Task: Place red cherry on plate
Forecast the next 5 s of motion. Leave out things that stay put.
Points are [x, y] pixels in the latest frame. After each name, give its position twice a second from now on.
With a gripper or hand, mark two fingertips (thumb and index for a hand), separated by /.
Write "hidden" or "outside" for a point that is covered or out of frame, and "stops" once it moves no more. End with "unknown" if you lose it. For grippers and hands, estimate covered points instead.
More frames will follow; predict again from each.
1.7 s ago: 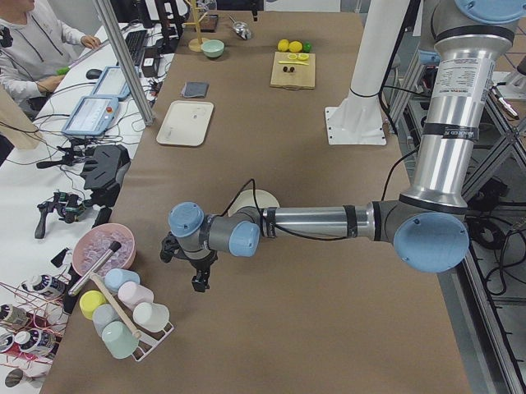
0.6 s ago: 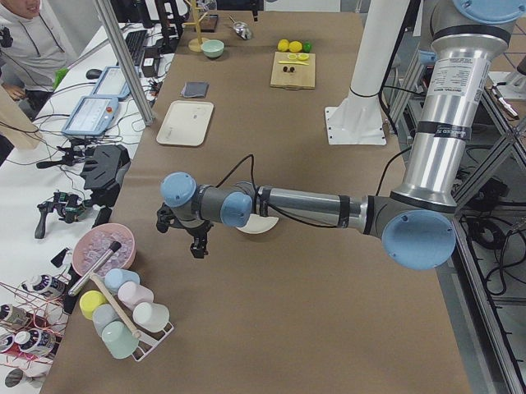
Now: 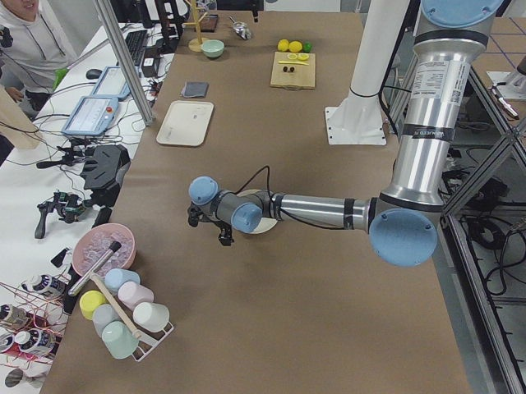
round cream plate: [254, 211] [254, 211] [251, 209] [246, 199] [241, 164] [242, 132] [265, 118] stops
human hand on the left: [21, 94]/[20, 100] [18, 91]/[17, 97] [17, 90]/[16, 96] [16, 90]/[15, 96] [20, 91]/[18, 98] [24, 91]/[22, 99] [28, 87]/[27, 95] [34, 77]/[34, 84] [40, 66]/[42, 73] [45, 58]/[48, 64] outside
human hand on the right: outside outside outside [51, 53]/[57, 53] [59, 54]/[65, 54] [66, 55]/[72, 56] [72, 55]/[78, 56] [72, 51]/[78, 52] [72, 48]/[78, 49] [72, 46]/[77, 48] [70, 52]/[74, 54]
robot's left gripper: [231, 242]/[234, 219] [242, 243]/[244, 222] [245, 235]/[246, 232] [246, 223]/[246, 222] [234, 184]/[233, 183] [246, 148]/[245, 147] [267, 134]/[267, 133] [273, 133]/[271, 129] [262, 143]/[257, 128] [227, 175]/[229, 158] [209, 238]/[217, 216]

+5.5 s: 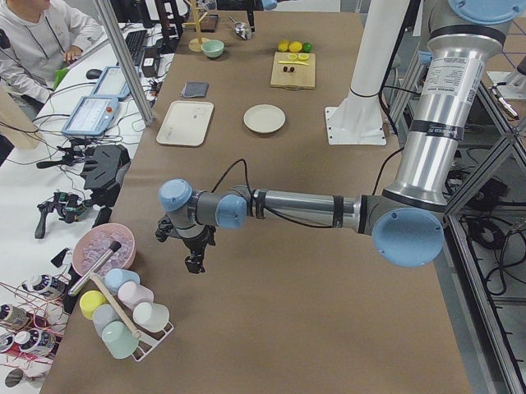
dark red cherry: [285, 69] [285, 69] [285, 69] [285, 69] [285, 69] [284, 69] [284, 69] [282, 69] [271, 71] [260, 86] [259, 100]
dark red cherry: [292, 70] [292, 70] [292, 70] [292, 70] [292, 70] [291, 70] [290, 70] [288, 71] [278, 73] [268, 89] [267, 103]
robot's left gripper: [202, 271]/[212, 247] [202, 270]/[211, 245] [204, 260]/[211, 235] [205, 255]/[211, 231] stops
robot's right gripper: [251, 34]/[251, 28] [257, 53]/[259, 46] [273, 68]/[275, 59] [281, 72]/[281, 62] [285, 75]/[284, 65] [285, 77]/[284, 68] [283, 73]/[283, 70] [281, 71]/[281, 69] [270, 73]/[270, 71] [257, 83]/[258, 81] [260, 110]/[261, 108]

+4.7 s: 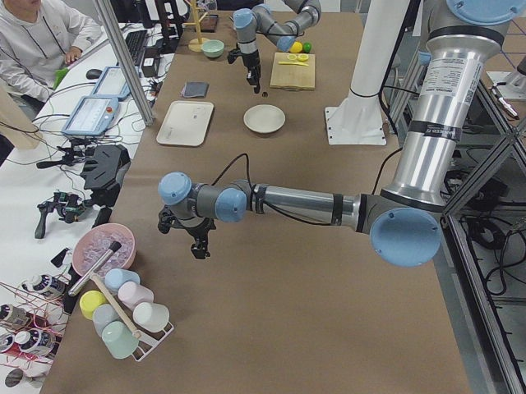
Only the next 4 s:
dark red cherry: [256, 91] [260, 104] [263, 117] stops
dark red cherry: [265, 94] [268, 107] [270, 119] stops
robot's left gripper: [207, 256]/[213, 231] [208, 255]/[214, 230] [208, 254]/[213, 229] [207, 254]/[214, 229] [209, 258]/[215, 233] [210, 286]/[218, 259] [208, 309]/[216, 279] stops
robot's right gripper: [255, 92]/[256, 90] [261, 115]/[262, 113] [256, 108]/[260, 103] [244, 72]/[248, 65] [244, 43]/[244, 34] [248, 25]/[246, 17] [253, 20]/[251, 13] stops

